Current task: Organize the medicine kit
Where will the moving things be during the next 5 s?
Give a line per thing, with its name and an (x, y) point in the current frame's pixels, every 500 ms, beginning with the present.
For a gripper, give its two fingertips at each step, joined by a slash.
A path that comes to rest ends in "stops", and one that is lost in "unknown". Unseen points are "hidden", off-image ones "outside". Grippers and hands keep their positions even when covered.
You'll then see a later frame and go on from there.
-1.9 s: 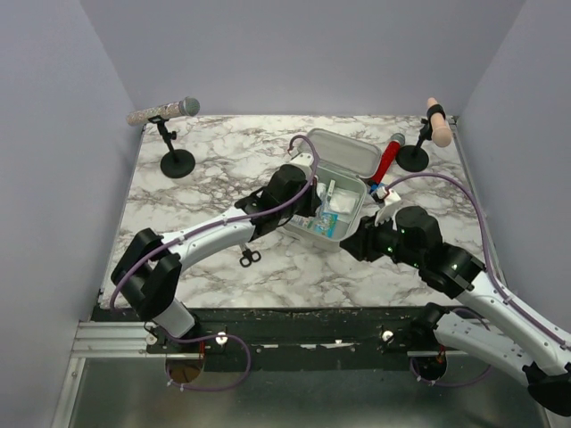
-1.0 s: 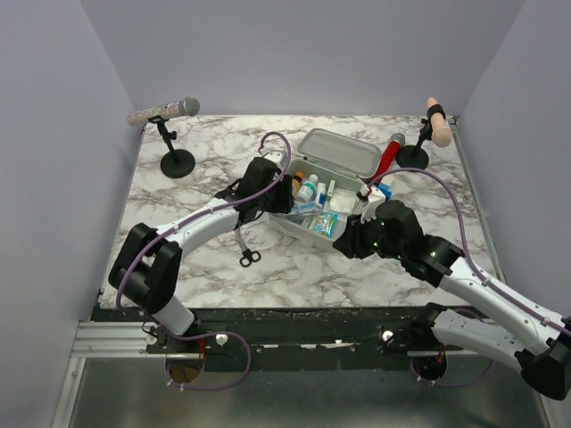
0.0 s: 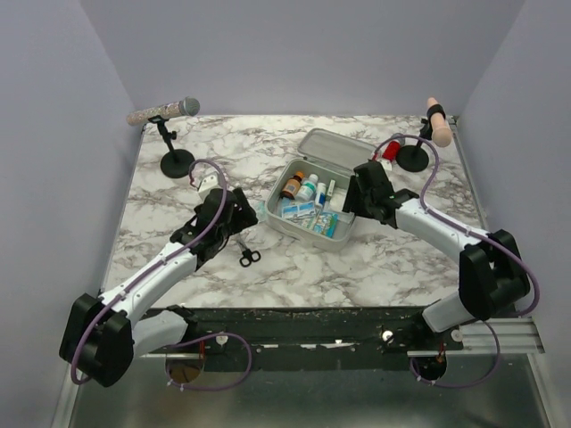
grey medicine kit case: (322, 189) (320, 189) (313, 189) (309, 190) (309, 190) (307, 191) (301, 197) (295, 204) (302, 206) (311, 207) (317, 209)
clear bag with teal strip: (254, 214) (251, 214) (239, 213) (233, 215) (232, 213) (232, 213) (231, 213) hidden hidden hidden (236, 202)
bag of blue and white wipes: (298, 210) (294, 210) (282, 206) (274, 204) (274, 204) (272, 206) (266, 212) (260, 220) (265, 217) (270, 208) (272, 207)
robot's left gripper: (228, 221)/(253, 212) (224, 220)/(243, 209) (219, 214)/(235, 201) (214, 217)/(235, 202) (219, 219)/(239, 203) (222, 229)/(240, 214) (231, 223)/(248, 210) (230, 222)/(248, 210) (236, 214)/(249, 206) (244, 196)/(256, 188) (241, 195)/(260, 185)
robot's right gripper: (347, 206)/(364, 210) (339, 210)/(352, 214) (322, 221)/(333, 225) (304, 230)/(325, 235) (327, 194)/(349, 197) (336, 203)/(344, 204) (328, 209)/(333, 211) (325, 215)/(329, 217) (331, 225)/(335, 227) (326, 230)/(335, 233) (329, 238)/(345, 241)

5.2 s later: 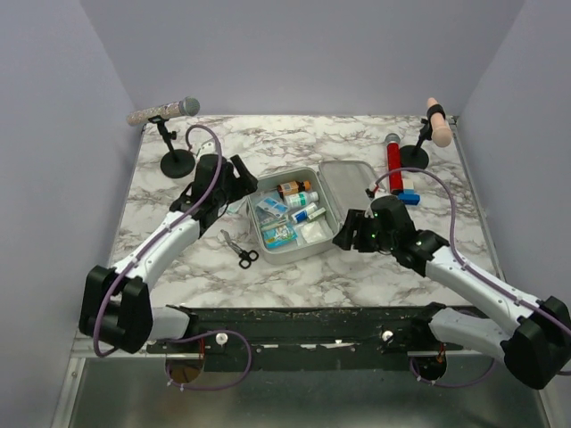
robot's left gripper: (235, 189)/(256, 180) (229, 221)/(245, 213) (229, 226)/(243, 218) (232, 230)/(245, 221) (230, 230)/(244, 221) (211, 215)/(230, 201) (213, 196)/(233, 185) (205, 225)/(228, 210) (214, 256)/(235, 238) (219, 249)/(231, 241) (227, 247)/(227, 247)
robot's right gripper: (334, 240)/(351, 240) (307, 198)/(311, 197) (290, 206)/(290, 206) (282, 210)/(282, 210) (275, 215)/(276, 214) (289, 200)/(300, 197) (313, 222)/(324, 219) (320, 226)/(331, 222) (321, 228)/(332, 225) (328, 234)/(339, 230) (330, 235)/(340, 232)

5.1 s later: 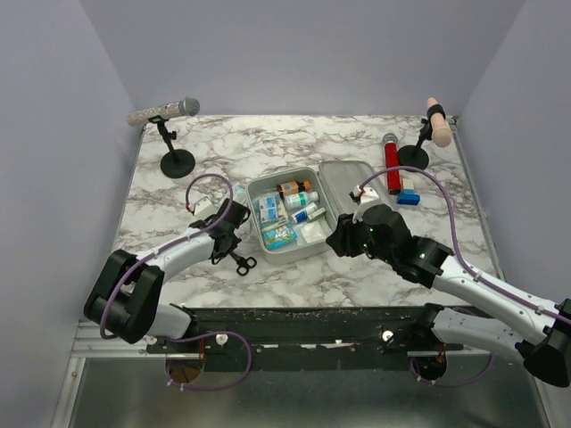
black-handled scissors: (238, 258) (242, 265) (244, 268) (244, 268) (244, 268) (244, 268) (244, 268) (244, 268) (243, 269) (238, 271) (240, 258)
robot's left gripper: (228, 248)/(228, 248) (230, 251)/(230, 251) (231, 238)/(231, 238) (221, 265)/(245, 250) (224, 272)/(249, 258) (226, 274)/(244, 264) (228, 272)/(244, 264) (238, 267)/(244, 264) (240, 265)/(243, 264) (235, 268)/(238, 267) (236, 258)/(238, 257)
robot's right gripper: (327, 239)/(338, 235) (314, 249)/(322, 244) (310, 250)/(318, 245) (310, 252)/(317, 246) (314, 249)/(322, 243) (321, 250)/(329, 244) stops

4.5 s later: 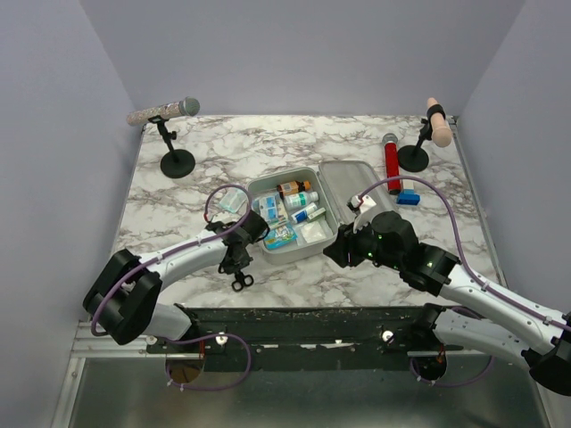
grey medicine kit case: (317, 209) (317, 209) (317, 209) (317, 209) (317, 209) (317, 209) (317, 208) (316, 206) (314, 208) (314, 203) (315, 195)
black-handled scissors: (238, 272) (239, 259) (249, 229) (272, 204) (292, 210) (298, 216) (298, 217) (296, 216) (292, 219) (289, 219) (287, 218)
clear bag with teal strip: (234, 199) (234, 199) hidden hidden hidden hidden hidden (229, 199) (225, 199) stops
robot's left gripper: (236, 268)/(238, 267) (236, 259)/(238, 258) (240, 218)/(243, 217) (274, 198)/(277, 197) (281, 199)/(290, 197) (263, 207)/(285, 199) (254, 225)/(274, 218) (251, 228)/(269, 222) (247, 229)/(265, 223) (243, 232)/(259, 226) (242, 232)/(259, 226)
robot's right gripper: (324, 250)/(332, 244) (324, 250)/(332, 244) (324, 250)/(332, 244) (329, 247)/(338, 241) (335, 247)/(345, 242) (342, 233)/(369, 230) (356, 228)/(377, 240) (352, 220)/(366, 237) (356, 212)/(367, 230) (355, 205)/(360, 212) (355, 189)/(370, 190)

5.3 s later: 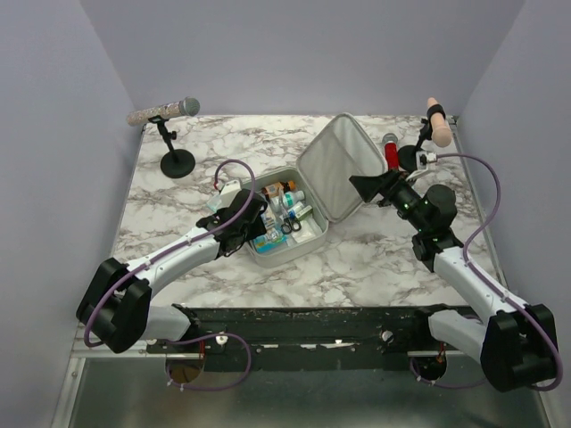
grey medicine kit case: (313, 193) (310, 194) (316, 204) (320, 207) (321, 208) (321, 209) (321, 210) (321, 210) (319, 209) (315, 209) (313, 209)
black-handled scissors: (287, 218) (285, 221) (298, 229) (302, 232) stops
clear bag with teal strip: (220, 201) (219, 201) (223, 197) (225, 196) (225, 196) (226, 204) (225, 211) (219, 189) (254, 167) (314, 145) (348, 141)
robot's left gripper: (243, 232)/(259, 226) (239, 233)/(257, 227) (213, 222)/(233, 213) (194, 219)/(214, 206) (200, 225)/(217, 210) (207, 219)/(208, 217) (210, 224)/(210, 224) (215, 198)/(215, 198) (255, 169)/(255, 169) (322, 145)/(322, 145) (353, 141)/(353, 141)
robot's right gripper: (353, 177)/(368, 176) (357, 162)/(360, 163) (377, 178)/(379, 178) (383, 187)/(385, 187) (381, 188)/(383, 189) (381, 191)/(383, 191) (381, 191)/(383, 191) (371, 193)/(382, 194) (366, 183)/(381, 185) (359, 190)/(371, 189) (359, 194)/(370, 192)

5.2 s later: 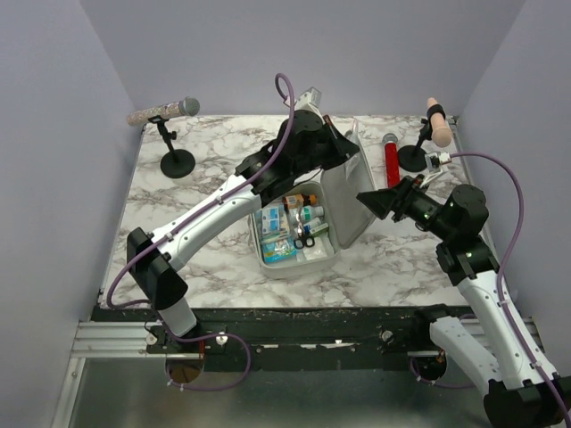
grey medicine kit case: (312, 209) (312, 209) (312, 209) (312, 209) (302, 214) (293, 228) (293, 228) (293, 228) (293, 228) (295, 232) (289, 239)
clear bag with teal strip: (354, 147) (355, 146) (354, 160) hidden hidden hidden hidden hidden hidden hidden hidden
robot's left gripper: (357, 147)/(357, 147) (359, 142)/(359, 142) (356, 155)/(356, 155) (337, 164)/(358, 153) (232, 191)/(256, 178) (214, 209)/(239, 194) (229, 195)/(251, 181) (230, 240)/(250, 226) (247, 247)/(249, 246) (270, 262)/(270, 262) (271, 237)/(271, 237)
robot's right gripper: (359, 195)/(370, 192) (359, 196)/(370, 194) (360, 196)/(371, 194) (360, 196)/(371, 194) (341, 204)/(351, 198) (324, 214)/(338, 204) (331, 238)/(349, 236) (329, 194)/(347, 196) (310, 144)/(327, 146) (298, 179)/(308, 180) (316, 204)/(326, 205)

